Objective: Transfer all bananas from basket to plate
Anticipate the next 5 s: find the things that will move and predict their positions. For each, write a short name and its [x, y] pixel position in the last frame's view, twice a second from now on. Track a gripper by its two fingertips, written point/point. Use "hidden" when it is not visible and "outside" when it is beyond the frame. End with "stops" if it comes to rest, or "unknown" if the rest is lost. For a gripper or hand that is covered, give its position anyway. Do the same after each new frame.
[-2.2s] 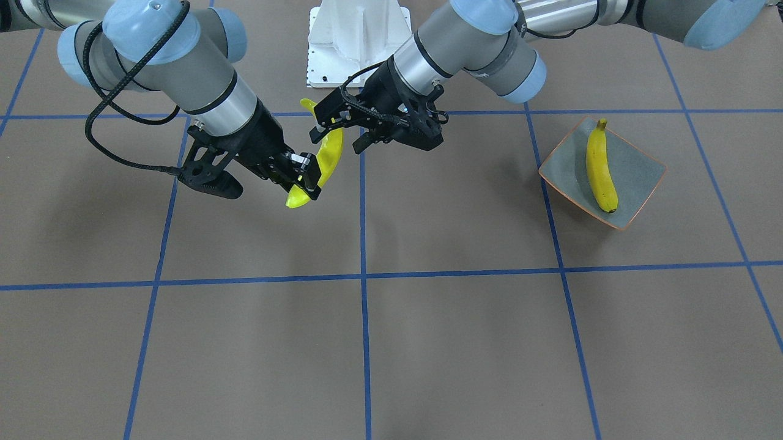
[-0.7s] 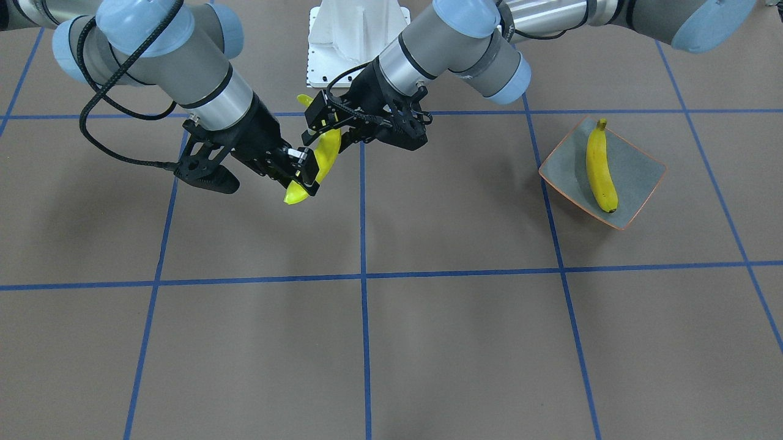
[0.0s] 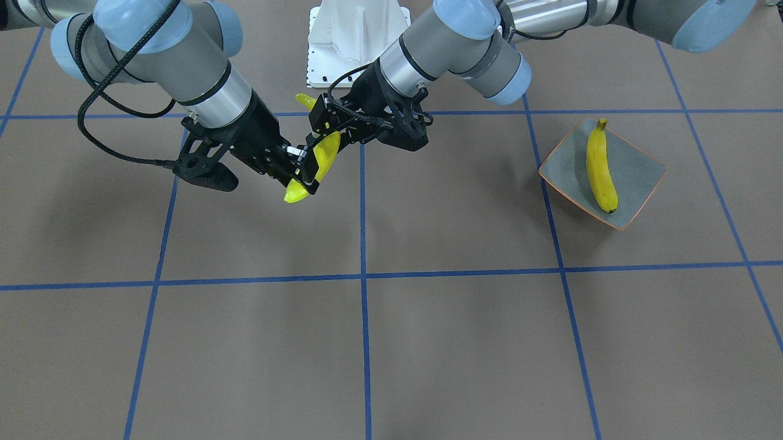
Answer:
yellow banana: [321, 152] [324, 158] [335, 163] [427, 156] [511, 151] [549, 155] [566, 166] [583, 176] [592, 179] stops
robot's left gripper: [330, 151]/[309, 146] [330, 152]/[311, 148] [342, 153]/[324, 149] [418, 141]/[403, 138] [510, 138]/[502, 140] [549, 150]/[544, 152] [574, 160]/[571, 162] [591, 163]/[588, 165] [619, 156]/[616, 159] [677, 167]/[676, 173] [713, 200]/[693, 208]
robot's right gripper: [312, 191]/[292, 187] [321, 185]/[279, 179] [280, 197]/[239, 187] [227, 218]/[189, 204] [219, 225]/[181, 211] [218, 230]/[180, 215] [217, 232]/[179, 217] [217, 231]/[179, 217] [218, 231]/[179, 217] [199, 235]/[158, 223] [69, 243]/[17, 240]

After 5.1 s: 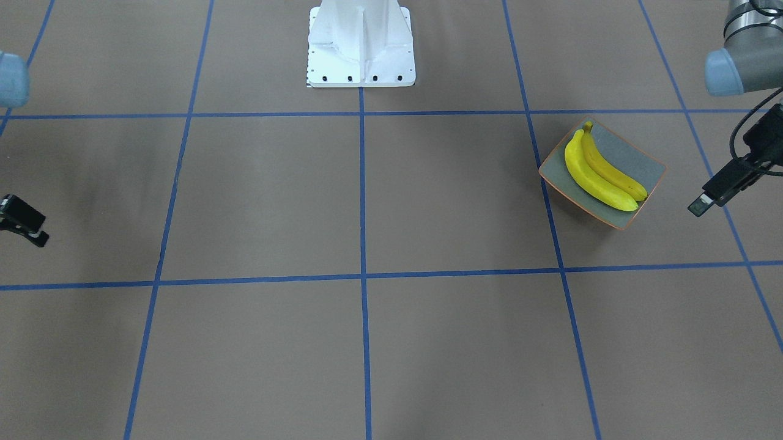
robot's left gripper: [714, 204]/[693, 212] [709, 216]/[684, 225] [702, 220]/[675, 229] [694, 223]/[667, 231] [680, 225]/[651, 232] [675, 227]/[646, 233] [674, 227]/[644, 233] [673, 227]/[644, 233] [673, 227]/[643, 233] [673, 227]/[643, 233] [656, 233]/[625, 238]
robot's right gripper: [45, 242]/outside outside outside outside outside outside outside outside outside outside outside

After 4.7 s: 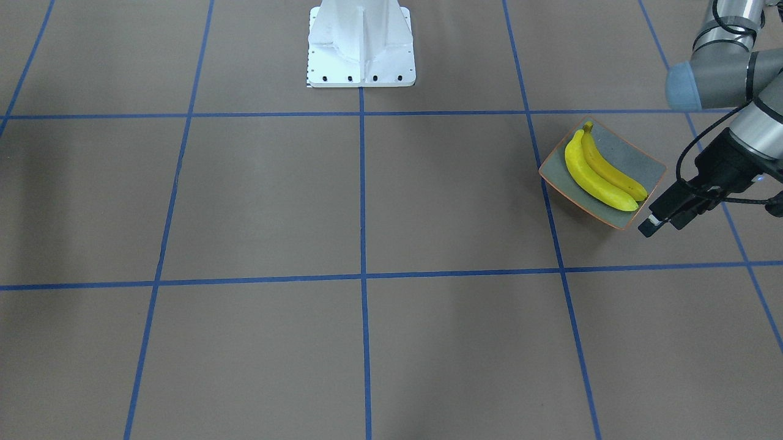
yellow banana: hidden hidden hidden hidden [279, 220] [314, 207] [349, 194] stops
robot's left gripper: [672, 227]/[642, 234] [638, 237]/[606, 242] [556, 234]/[524, 240] [474, 208]/[443, 218] [435, 200]/[402, 209] [409, 185]/[374, 192] [396, 178]/[360, 183] [383, 173]/[347, 177] [379, 169]/[343, 173] [374, 170]/[344, 173] [368, 172]/[349, 174]
robot's right gripper: outside outside [83, 304]/[59, 296] [213, 281]/[194, 271] [280, 263]/[262, 252] [334, 240]/[315, 230] [348, 233]/[329, 223] [350, 231]/[331, 222] [351, 231]/[331, 221] [351, 230]/[332, 221] [358, 232]/[334, 221]

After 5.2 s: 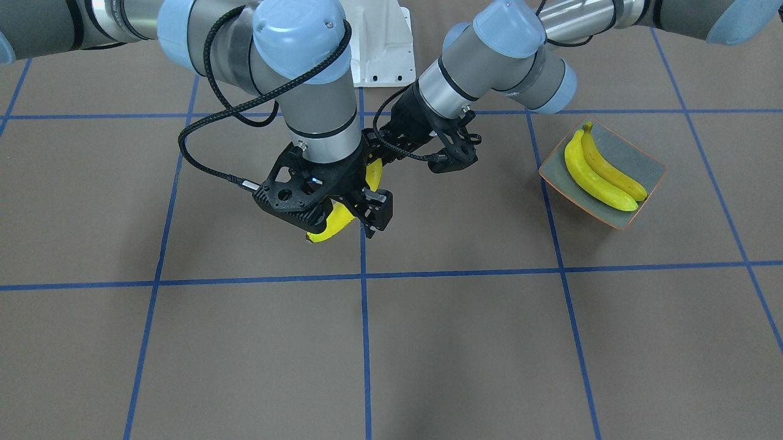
yellow banana: [352, 194] [408, 193] [463, 193] [526, 194] [602, 200] [639, 190] [663, 184] [667, 176] [662, 162] [657, 149] [640, 158]
robot's left gripper: [368, 171]/[351, 173] [370, 173]/[353, 175] [416, 176]/[401, 180] [527, 168]/[520, 175] [589, 174]/[589, 184] [621, 170]/[625, 182] [638, 160]/[650, 171] [634, 156]/[648, 167] [631, 137]/[645, 148] [631, 126]/[645, 137] [625, 125]/[639, 137]
robot's right gripper: [364, 233]/[329, 217] [357, 239]/[309, 216] [292, 264]/[245, 235] [275, 270]/[229, 241] [265, 276]/[221, 249] [264, 277]/[220, 249] [262, 277]/[218, 249] [259, 279]/[215, 251] [259, 278]/[215, 251] stops

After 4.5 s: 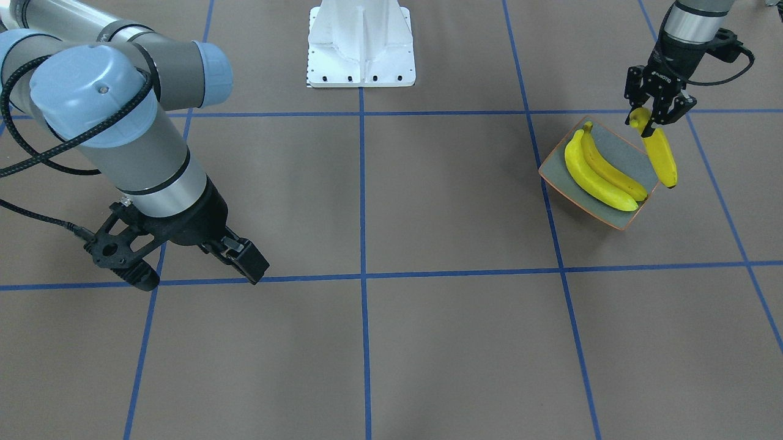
yellow banana: [657, 148] [639, 159] [623, 169] stops
robot's left gripper: [630, 126]/[645, 137] [625, 125]/[639, 137] [619, 115]/[648, 139] [608, 121]/[635, 146] [612, 147]/[610, 176] [645, 168]/[609, 192] [654, 183]/[608, 198] [647, 187]/[601, 202] [640, 190]/[593, 203] stops
robot's right gripper: [255, 277]/[211, 250] [253, 278]/[209, 251] [252, 278]/[209, 251] [218, 280]/[172, 256] [132, 284]/[81, 266] [21, 280]/outside outside outside outside outside outside

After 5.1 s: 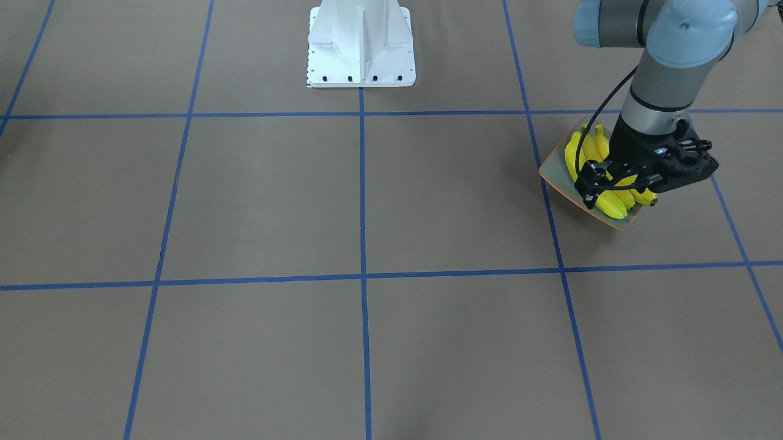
robot's left gripper: [636, 192]/[589, 206] [635, 191]/[588, 205] [634, 191]/[587, 205] [633, 192]/[586, 205] [633, 192]/[585, 206] [632, 193]/[585, 206] [632, 193]/[585, 207] [632, 193]/[585, 207] [632, 194]/[585, 207] [609, 213]/[562, 225] [553, 227]/[506, 235]
robot's right gripper: outside outside outside outside outside outside outside outside outside outside [93, 310]/[68, 310]

